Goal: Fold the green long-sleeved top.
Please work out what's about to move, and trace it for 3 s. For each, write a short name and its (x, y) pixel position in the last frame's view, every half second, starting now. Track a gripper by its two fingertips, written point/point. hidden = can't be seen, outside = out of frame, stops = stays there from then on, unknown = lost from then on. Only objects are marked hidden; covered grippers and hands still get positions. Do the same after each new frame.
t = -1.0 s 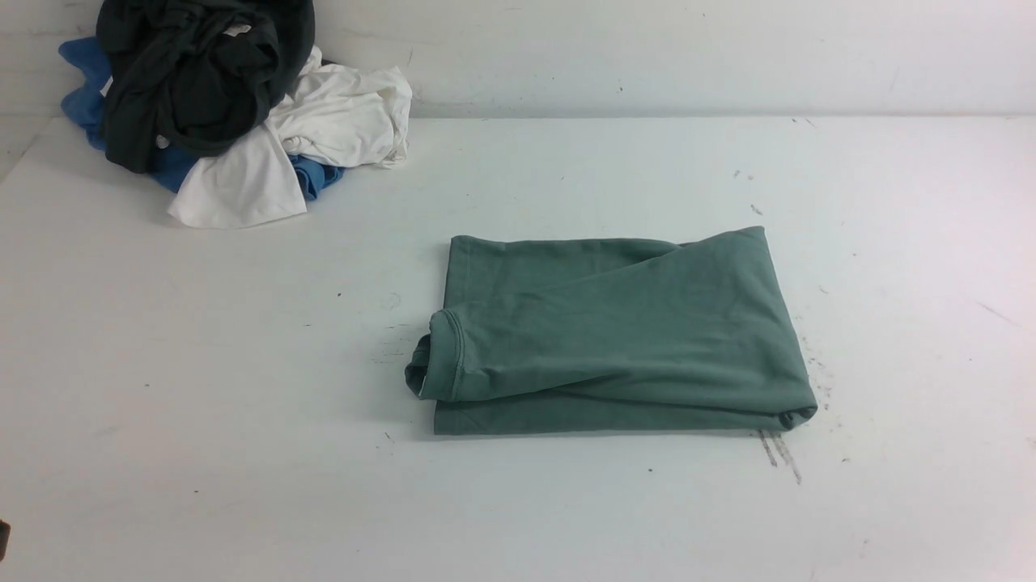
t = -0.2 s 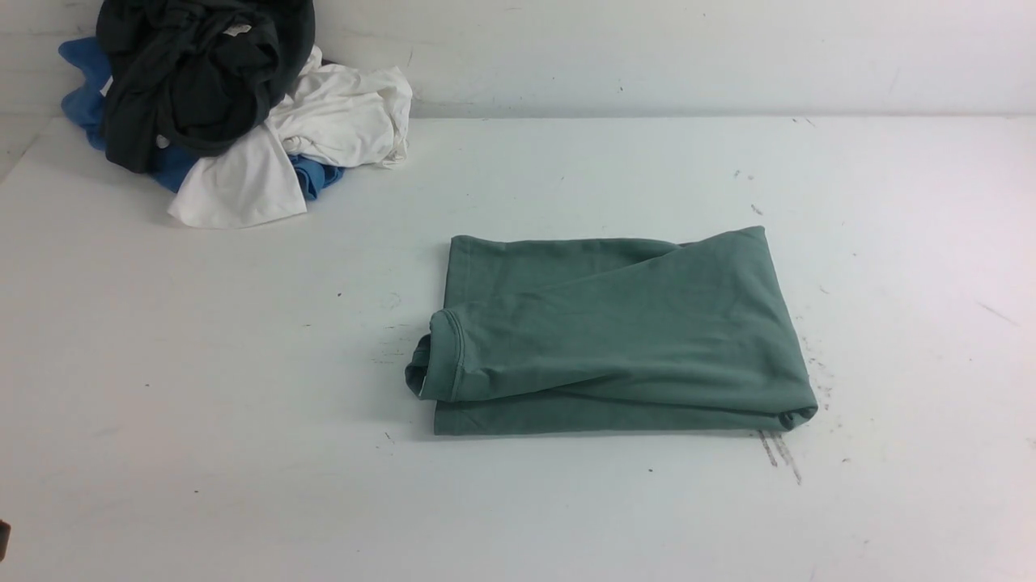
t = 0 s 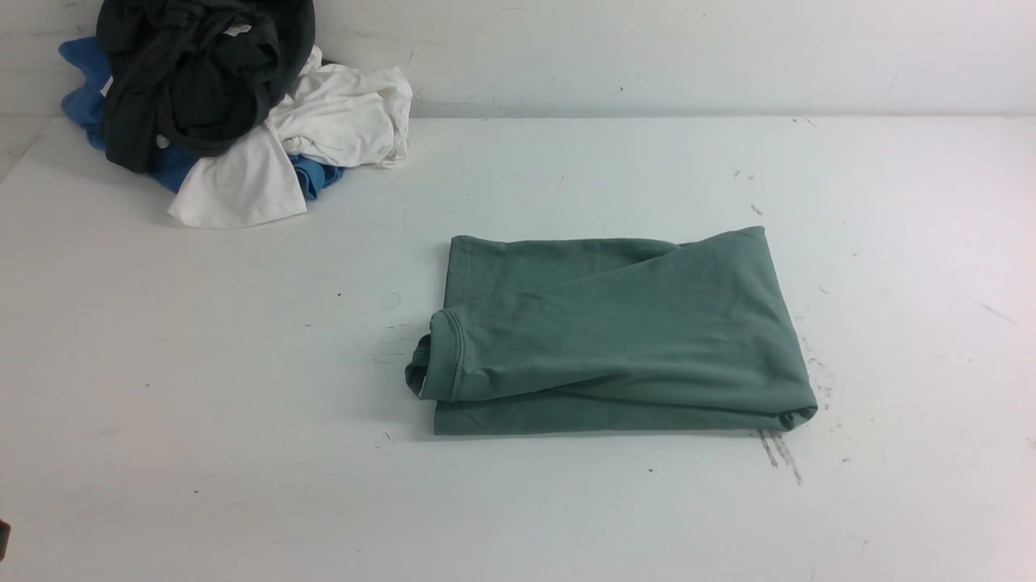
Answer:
robot's left gripper: outside (15, 525)/(15, 525) (5, 531)/(5, 531) (35, 580)/(36, 580) stops

